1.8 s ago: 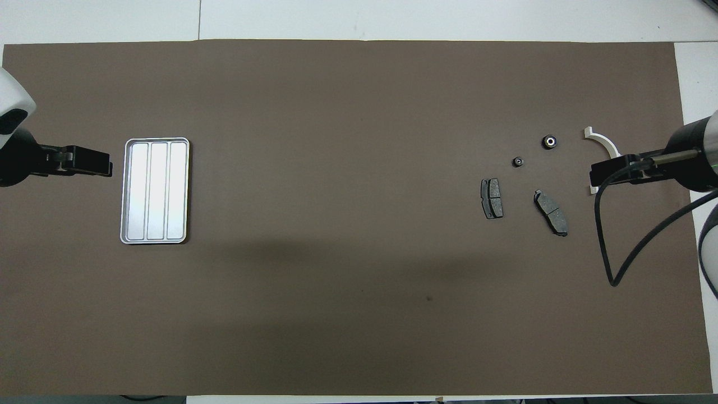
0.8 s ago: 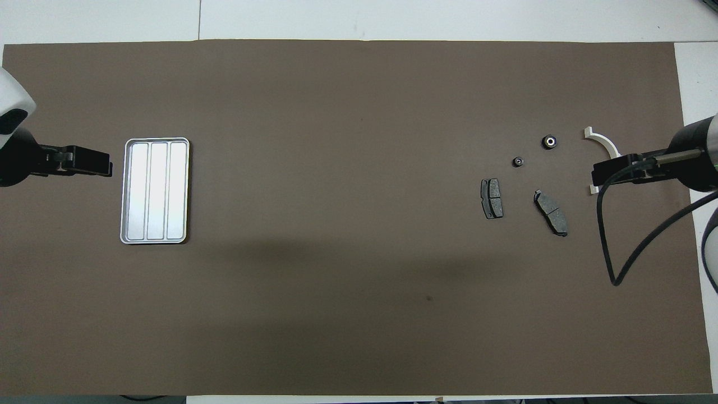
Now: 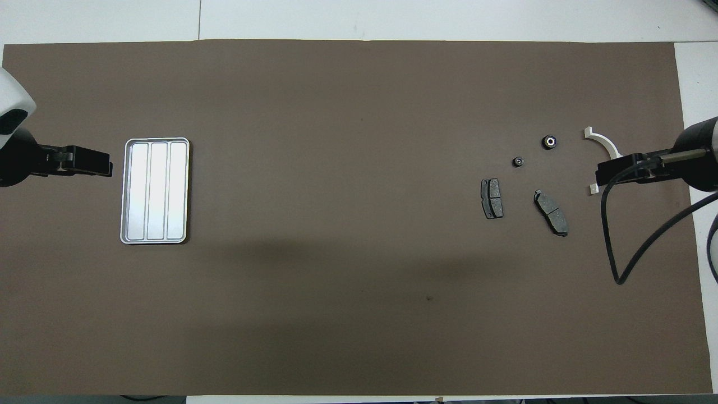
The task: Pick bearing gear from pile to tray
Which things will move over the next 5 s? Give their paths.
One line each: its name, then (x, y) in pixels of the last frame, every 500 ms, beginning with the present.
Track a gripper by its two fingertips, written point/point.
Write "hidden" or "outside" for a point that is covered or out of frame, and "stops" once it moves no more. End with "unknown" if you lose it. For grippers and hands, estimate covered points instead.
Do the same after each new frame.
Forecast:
robot's left gripper: (104, 168)/(44, 168) (105, 168)/(44, 168) (105, 168)/(44, 169) (104, 168)/(44, 169) (105, 175)/(45, 176) (106, 177)/(45, 178) (106, 176)/(46, 178) (109, 177)/(49, 179) (109, 177)/(50, 179) (114, 176)/(55, 178) (116, 178)/(58, 180)
robot's right gripper: (664, 172)/(602, 178) (658, 182)/(597, 187) (650, 188)/(591, 192) (639, 190)/(582, 192) (631, 189)/(575, 191) (619, 180)/(566, 181) (606, 174)/(556, 174) (606, 168)/(556, 168) (603, 168)/(555, 166) (591, 154)/(546, 154) (583, 153)/(541, 145)

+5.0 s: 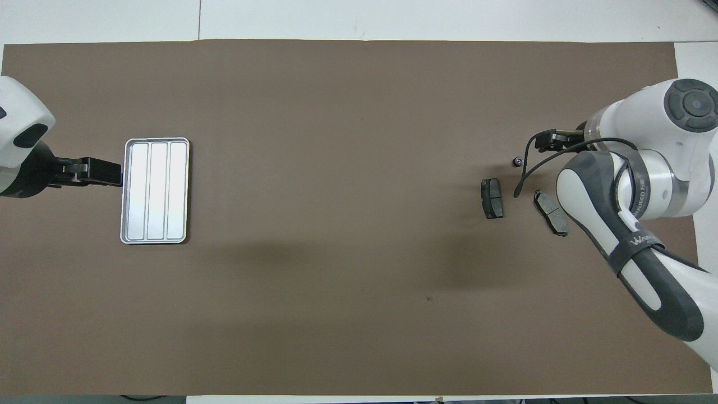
robot's left gripper: (116, 178)/(58, 180) (124, 177)/(67, 178) (140, 177)/(84, 178) (141, 177)/(86, 178) (143, 177)/(88, 179) (145, 177)/(90, 179) (150, 178)/(96, 179) (152, 178)/(98, 179) (149, 176)/(95, 178) (132, 174)/(78, 177) (134, 176)/(79, 179)
robot's right gripper: (583, 153)/(541, 146) (573, 153)/(534, 142) (569, 148)/(532, 135) (572, 155)/(538, 142) (570, 156)/(537, 144) (559, 151)/(540, 144) (556, 150)/(543, 145) (562, 148)/(549, 144) (582, 145)/(566, 141) (562, 157)/(543, 154) (487, 182)/(467, 177)

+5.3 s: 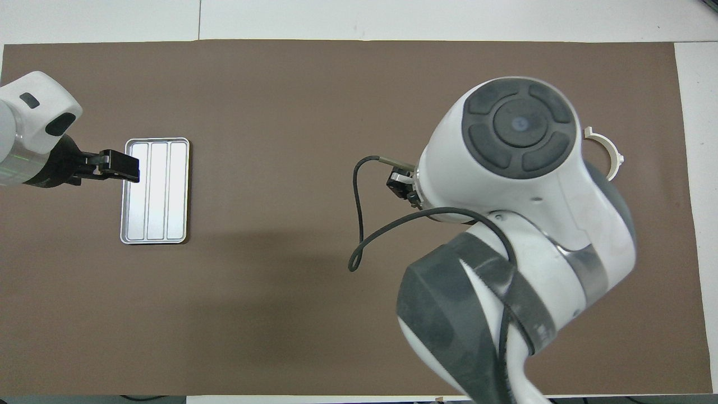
robot's left gripper: (133, 175)/(78, 178) (137, 173)/(82, 176) (142, 169)/(88, 171) (159, 166)/(109, 168) (165, 165)/(115, 166) (174, 166)/(124, 167) (187, 169)/(137, 172) (300, 201)/(251, 208) (295, 198)/(246, 206) (334, 218)/(286, 225) (347, 247)/(302, 253)
robot's right gripper: (437, 209)/(418, 201) (370, 251)/(354, 243) (352, 277)/(338, 269) (355, 288)/(341, 282) (353, 284)/(341, 278) (354, 284)/(340, 276) (370, 263)/(334, 240) (412, 215)/(369, 195) (480, 165)/(430, 155) (553, 135)/(502, 132) (559, 132)/(512, 128)

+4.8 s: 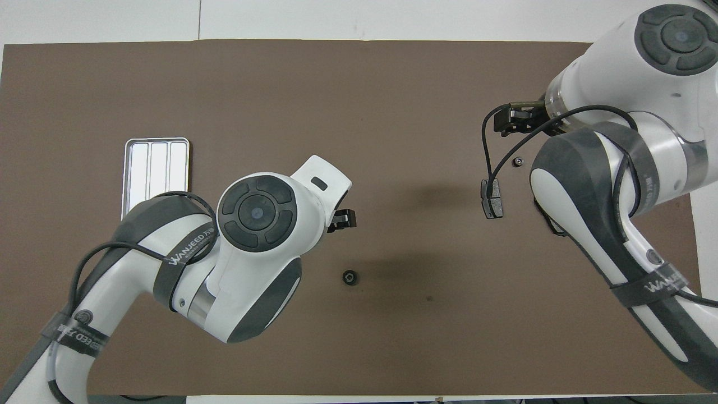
larger black bearing gear: (350, 277) hidden hidden hidden hidden hidden hidden hidden hidden hidden (123, 160)
robot's left gripper: (341, 232)/(295, 238) (359, 261)/(316, 268) (369, 270)/(327, 276) (367, 272)/(327, 278) (366, 275)/(326, 281) (368, 280)/(328, 285) (367, 281)/(331, 285) (357, 279)/(342, 281) (356, 262)/(342, 264) (266, 183)/(249, 185) (140, 164)/(123, 164)
robot's right gripper: (561, 132)/(512, 129) (556, 133)/(512, 129) (552, 132)/(511, 127) (545, 135)/(505, 130) (528, 145)/(491, 137) (531, 155)/(497, 145) (532, 160)/(501, 151) (531, 161)/(504, 153) (526, 162)/(505, 155) (519, 161)/(506, 157) (517, 160)/(508, 157)

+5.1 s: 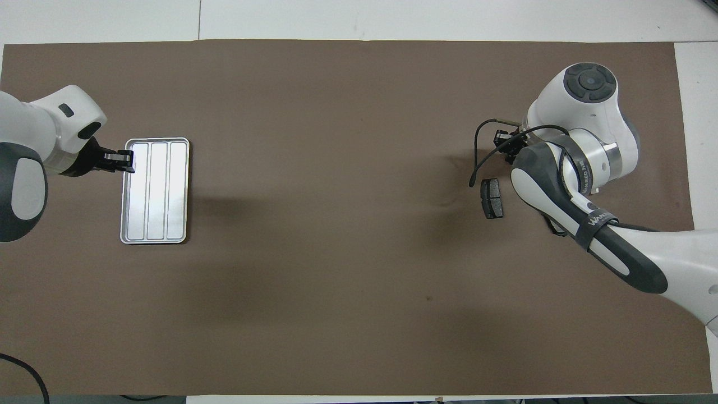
larger black bearing gear: (123, 160) (131, 177) (149, 199) (157, 209) (157, 211) (157, 211) (157, 211) (157, 211) (157, 211) hidden hidden
robot's left gripper: (127, 166)/(110, 166) (138, 181)/(122, 180) (154, 202)/(140, 201) (160, 211)/(146, 210) (161, 213)/(146, 212) (167, 213)/(139, 212) (163, 198)/(123, 197) (162, 186)/(121, 184) (163, 184)/(122, 182) (198, 176)/(156, 178) (288, 191)/(247, 198)
robot's right gripper: (517, 160)/(508, 157) (527, 160)/(516, 157) (516, 153)/(504, 151) (437, 171)/(425, 167) (363, 199)/(352, 192) (333, 219)/(323, 213) (329, 236)/(320, 230) (335, 243)/(326, 238) (349, 237)/(327, 224) (399, 195)/(360, 173) (479, 160)/(430, 152)

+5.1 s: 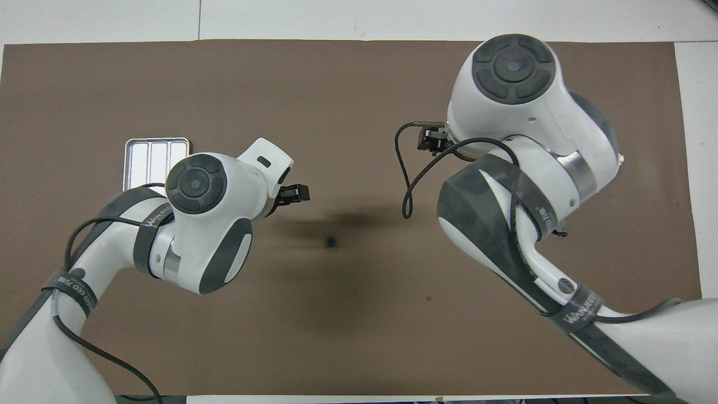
smaller black bearing gear: (330, 241) (330, 241) hidden hidden hidden hidden hidden hidden (147, 169) (153, 169) (159, 168)
robot's left gripper: (296, 195)/(254, 201) (331, 227)/(291, 234) (341, 235)/(302, 241) (346, 238)/(307, 243) (342, 241)/(307, 245) (331, 241)/(320, 243) (319, 219)/(308, 220) (180, 167)/(167, 167) (131, 167)/(120, 166) (152, 169)/(141, 167) (157, 168)/(147, 167)
robot's right gripper: (489, 156)/(440, 150) (523, 147)/(471, 143) (517, 117)/(463, 113) (532, 87)/(479, 105) (555, 62)/(510, 102) (570, 40)/(538, 94) (591, 34)/(554, 89) (611, 71)/(553, 110) (607, 144)/(536, 145) (623, 154)/(554, 147) (609, 159)/(541, 151)

